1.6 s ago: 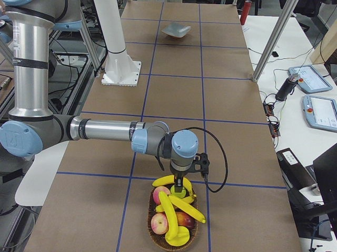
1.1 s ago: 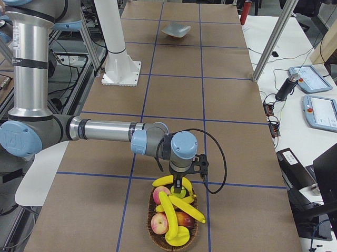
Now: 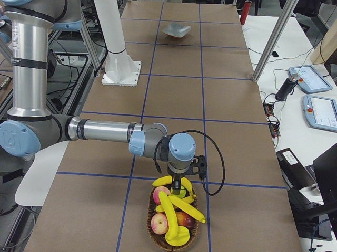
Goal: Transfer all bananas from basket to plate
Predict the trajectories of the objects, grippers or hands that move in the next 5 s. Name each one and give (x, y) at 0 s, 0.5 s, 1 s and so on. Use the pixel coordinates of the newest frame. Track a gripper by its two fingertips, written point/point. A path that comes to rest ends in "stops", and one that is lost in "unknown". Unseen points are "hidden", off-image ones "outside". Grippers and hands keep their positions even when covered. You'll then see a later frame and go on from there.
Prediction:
robot's right gripper: (176, 169)/(175, 189) (177, 165)/(176, 185) (177, 165)/(175, 185) (179, 169)/(174, 189) (178, 179)/(167, 196) (174, 187)/(161, 203) (175, 191)/(161, 205) (174, 192)/(159, 206) (173, 192)/(158, 206) stops

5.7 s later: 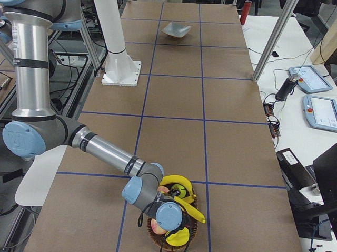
yellow banana: (170, 215) (170, 215) (170, 215) hidden (187, 204) (195, 170) (206, 122) (204, 89) (196, 63) (192, 57) (189, 52)
robot's left gripper: outside outside outside outside outside outside outside (199, 3)/(198, 5) (200, 16)/(199, 17) (199, 25)/(197, 24) (196, 34)/(194, 31)
robot's right gripper: (171, 191)/(156, 203) (170, 192)/(159, 201) (168, 193)/(161, 199) (169, 190)/(163, 195) (171, 188)/(165, 195) (188, 157)/(185, 165) (196, 116)/(196, 122) (189, 82)/(190, 87) (181, 62)/(182, 67) (175, 50)/(176, 56) (173, 49)/(174, 55)

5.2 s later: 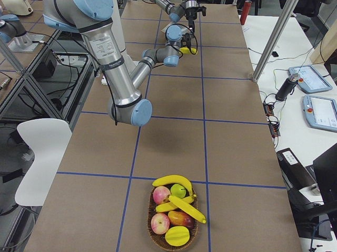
yellow banana: (187, 50) (187, 50) (187, 50) (187, 50) (187, 50) (187, 50) (188, 50) (191, 50) (194, 49) (196, 44) (196, 31)
robot's left gripper: (193, 38)/(191, 35) (187, 45)/(186, 41) (189, 50)/(189, 46) (187, 53)/(186, 50) (184, 55)/(184, 52) (183, 56)/(183, 54) (183, 57)/(184, 55) (183, 57)/(184, 55) (186, 56)/(187, 55) (195, 52)/(196, 51) (197, 37)/(198, 36)
robot's right gripper: (173, 49)/(174, 55) (173, 50)/(174, 55) (173, 50)/(174, 55) (173, 50)/(174, 55) (173, 49)/(174, 55) (173, 50)/(174, 55) (173, 50)/(174, 56) (173, 44)/(174, 57) (175, 45)/(176, 59) (177, 45)/(177, 60) (185, 54)/(185, 69)

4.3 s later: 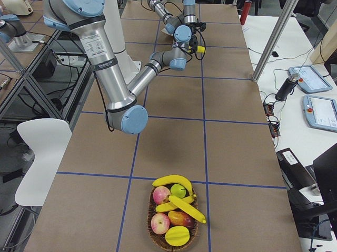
yellow banana: (196, 49) (196, 36) (193, 26) (185, 22) (180, 20) (179, 23) (178, 27) (177, 29) stops
robot's left gripper: (192, 54)/(193, 53) (197, 44)/(199, 44) (193, 29)/(194, 28) (183, 24)/(184, 24) (178, 23)/(179, 23) (178, 25)/(179, 25) (175, 29)/(177, 30) (174, 26)/(177, 28) (180, 19)/(184, 19) (193, 11)/(195, 11) (198, 9)/(198, 12)
robot's right gripper: (176, 46)/(177, 59) (181, 49)/(181, 64) (192, 66)/(191, 80) (195, 83)/(195, 96) (195, 88)/(195, 101) (195, 89)/(195, 102) (195, 89)/(195, 102) (195, 88)/(194, 101) (197, 94)/(197, 107) (199, 123)/(203, 138) (199, 150)/(201, 167)

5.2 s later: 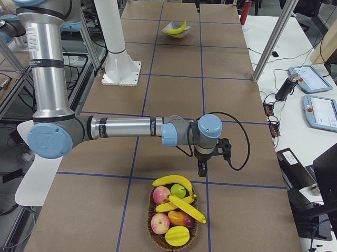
robot's right gripper: (199, 156)/(201, 174) (198, 177)/(197, 197) (197, 195)/(196, 216) (194, 203)/(193, 225) (199, 209)/(198, 230) (199, 207)/(199, 229) (196, 207)/(196, 228) (198, 208)/(198, 228) (202, 206)/(202, 227) (201, 207)/(201, 227) (200, 211)/(201, 223)

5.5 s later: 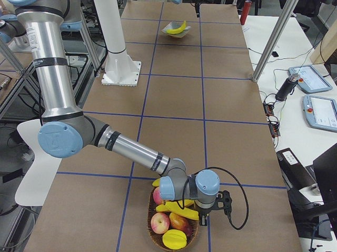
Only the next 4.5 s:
yellow banana: (184, 212) (190, 202) (195, 193) (206, 166) (219, 130) (212, 108) (203, 86) (196, 67) hidden hidden
robot's left gripper: (198, 14)/(198, 17) (198, 14)/(198, 17) (198, 14)/(198, 18) (198, 15)/(198, 18) (197, 17)/(197, 20) (200, 23)/(201, 25) (201, 34)/(203, 35) (197, 40)/(202, 39) (188, 42)/(193, 40) (181, 48)/(185, 45)
robot's right gripper: (201, 212)/(201, 219) (206, 205)/(207, 212) (213, 195)/(213, 203) (226, 168)/(226, 176) (236, 131)/(236, 137) (224, 96)/(223, 101) (210, 75)/(209, 80) (201, 67)/(200, 71) (196, 61)/(196, 66) (194, 58)/(194, 63)

